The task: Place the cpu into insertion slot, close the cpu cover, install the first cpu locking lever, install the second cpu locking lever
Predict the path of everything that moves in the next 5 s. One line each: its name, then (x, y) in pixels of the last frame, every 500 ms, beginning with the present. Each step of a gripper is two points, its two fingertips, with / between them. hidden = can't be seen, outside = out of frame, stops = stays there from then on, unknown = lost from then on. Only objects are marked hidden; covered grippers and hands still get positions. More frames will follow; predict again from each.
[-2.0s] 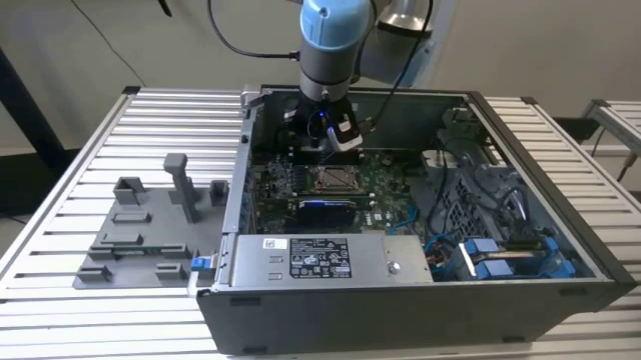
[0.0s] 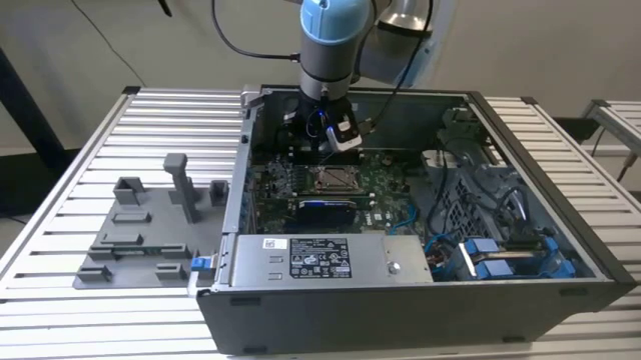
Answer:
gripper: (315, 151)/(314, 151) (315, 152)/(314, 152) (315, 154)/(315, 154) (316, 155)/(316, 155) (316, 157)/(316, 157) (318, 159)/(317, 159) (320, 161)/(319, 161) (322, 162)/(322, 162) (324, 163)/(324, 163) (327, 163)/(327, 163) (330, 163)/(329, 163)

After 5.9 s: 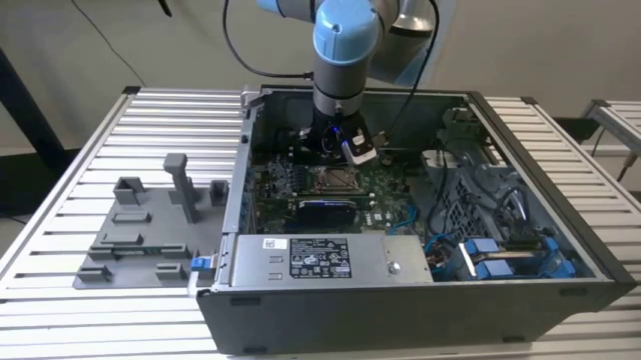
gripper: (330, 164)/(330, 164) (330, 164)/(330, 164) (331, 164)/(331, 164) (334, 164)/(333, 164) (337, 165)/(336, 165) (339, 165)/(339, 165) (341, 165)/(341, 165) (341, 165)/(341, 165) (342, 163)/(341, 163) (342, 160)/(342, 160) (340, 155)/(339, 155)

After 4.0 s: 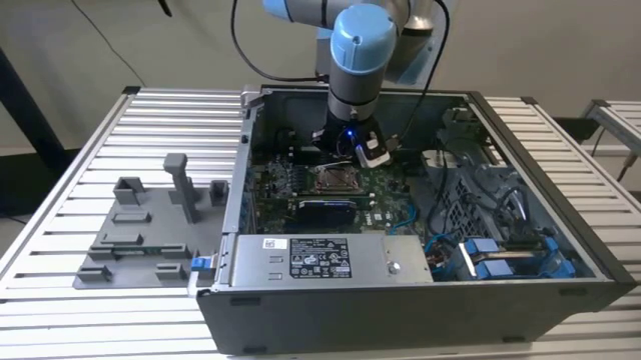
gripper: (342, 163)/(341, 163) (342, 160)/(342, 160) (340, 155)/(339, 155) (333, 152)/(333, 152) (326, 151)/(326, 151) (323, 153)/(323, 153) (323, 155)/(322, 155) (322, 158)/(321, 158) stops

